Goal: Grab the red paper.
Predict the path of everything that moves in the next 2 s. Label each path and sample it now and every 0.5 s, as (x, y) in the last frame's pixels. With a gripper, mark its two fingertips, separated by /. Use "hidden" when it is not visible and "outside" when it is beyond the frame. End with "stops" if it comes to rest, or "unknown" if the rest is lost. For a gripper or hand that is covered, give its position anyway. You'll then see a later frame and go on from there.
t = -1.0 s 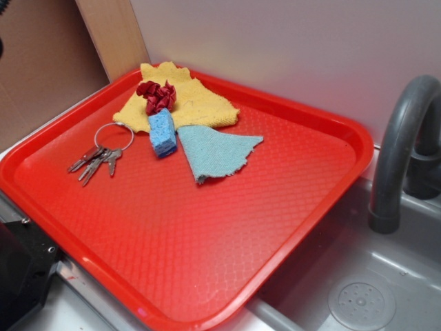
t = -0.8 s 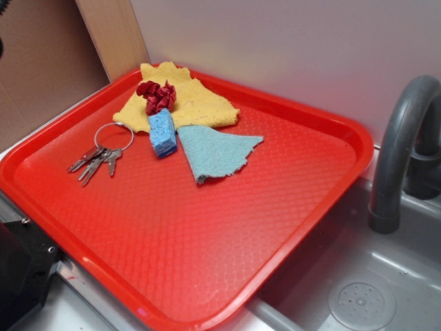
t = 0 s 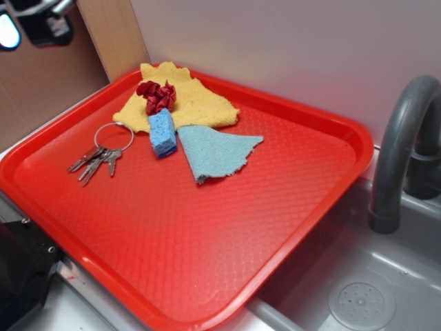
crumpled red paper: (158, 96) (158, 96) (158, 96) (148, 100) (139, 105)
yellow cloth: (176, 101) (176, 101) (176, 101) (173, 105) (169, 109)
black robot gripper: (7, 50)/(47, 46) (60, 66)/(106, 55) (134, 76)/(178, 66) (127, 91)/(169, 85) (121, 107)/(161, 104)

